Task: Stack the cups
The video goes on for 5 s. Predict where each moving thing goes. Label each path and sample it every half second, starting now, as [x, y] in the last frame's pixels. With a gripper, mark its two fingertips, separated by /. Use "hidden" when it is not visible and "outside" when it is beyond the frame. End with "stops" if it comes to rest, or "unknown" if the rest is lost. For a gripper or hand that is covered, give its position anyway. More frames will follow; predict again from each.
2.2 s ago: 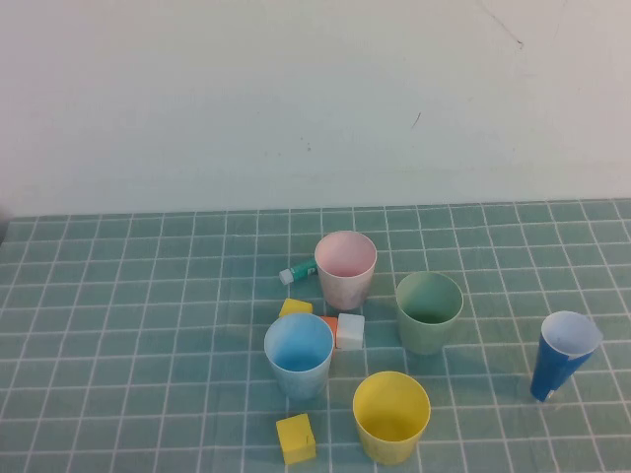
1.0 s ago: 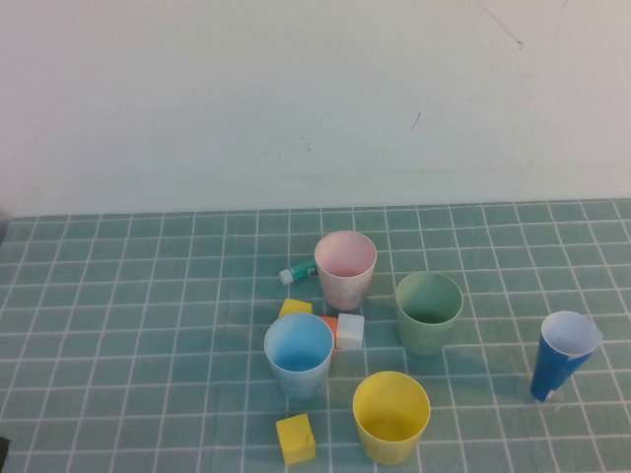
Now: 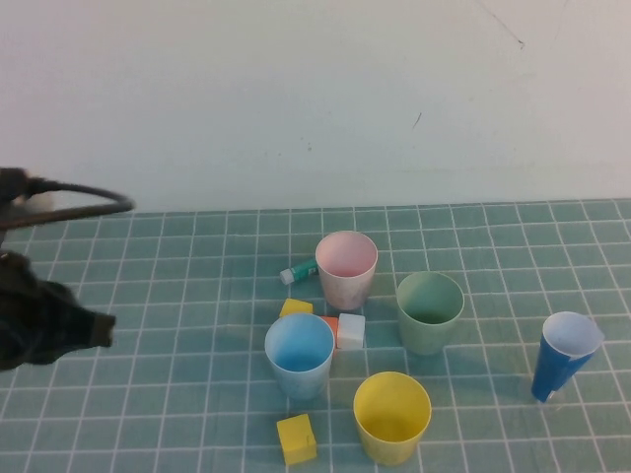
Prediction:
light blue cup: [299, 356] [299, 356] [299, 356] [299, 356] [295, 354] [290, 353] [290, 353] [290, 353] [287, 324] [340, 341] [383, 376]
robot's left gripper: [103, 345]/[103, 345] [234, 294]/[235, 295] [258, 341]/[296, 361] [286, 346]/[321, 362] [287, 328]/[288, 328] [353, 343]/[353, 343] [264, 321]/[300, 339] [269, 347]/[300, 362] [290, 353]/[291, 353] [319, 324]/[320, 324] [375, 382]/[376, 383]

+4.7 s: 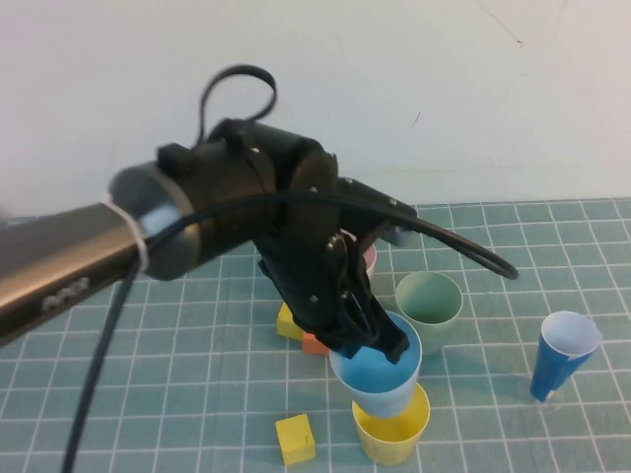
light blue cup: [377, 365] [386, 385] [390, 405] stops
pink cup: [345, 270] hidden [345, 270] [345, 270] [345, 270] [345, 270] [345, 270] [345, 270] [342, 268] [342, 213] [402, 253]
robot's left gripper: [366, 363]/[366, 364] [380, 383]/[386, 387] [367, 326]/[375, 332] [281, 332]/[281, 333] [155, 382]/[155, 383] [92, 402]/[93, 402] [82, 412]/[83, 412] stops
robot's right gripper: outside outside outside outside [575, 242]/[575, 242] [455, 198]/[455, 198] [387, 221]/[397, 207] [355, 241]/[383, 218] [351, 256]/[357, 251] [349, 199]/[350, 198] [417, 203]/[418, 201]

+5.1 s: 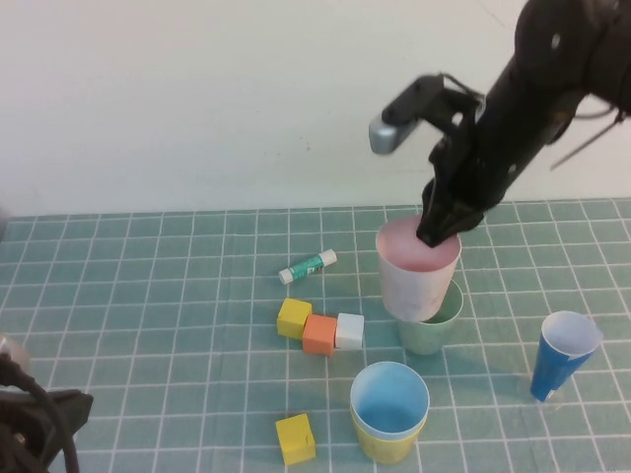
pink cup: [417, 269] [439, 266] [431, 300] [434, 301] [437, 302] [416, 309] [405, 337] [405, 357] [391, 388] stops
green cup: [429, 312] [429, 312] [429, 312] [431, 312] [433, 311] [411, 321] [401, 349] [402, 368] [390, 398] stops
robot's left gripper: [83, 409]/[84, 409] [88, 399]/[88, 399] [80, 389]/[80, 389] [80, 388]/[80, 388] [81, 394]/[81, 394] [79, 397]/[79, 397] [77, 406]/[77, 406] [77, 406]/[77, 406] [77, 409]/[77, 409] [33, 411]/[33, 411] [19, 410]/[19, 410]
robot's right gripper: [425, 235]/[426, 234] [453, 241]/[455, 240] [448, 265]/[459, 257] [442, 297]/[459, 285] [447, 292]/[452, 288] [433, 279]/[436, 274] [398, 339]/[401, 333] [407, 363]/[411, 358] [411, 333]/[420, 317] [458, 277]/[459, 275] outside

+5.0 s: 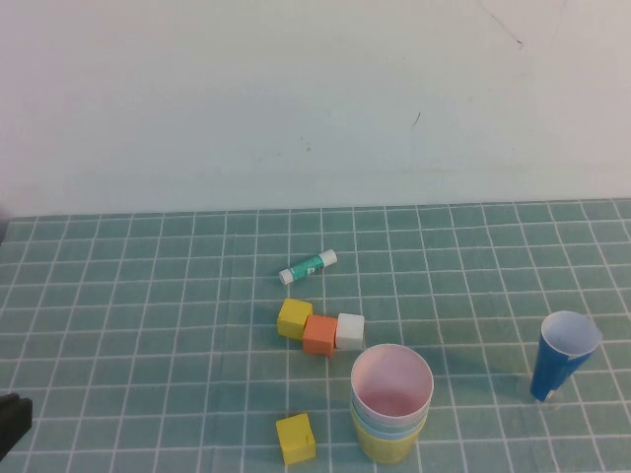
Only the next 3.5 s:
robot's left gripper: [19, 410]/[19, 410] [19, 410]/[19, 410] [20, 411]/[20, 411] [20, 411]/[20, 411] [22, 413]/[22, 413] [22, 413]/[22, 414] [39, 444]/[39, 444] outside

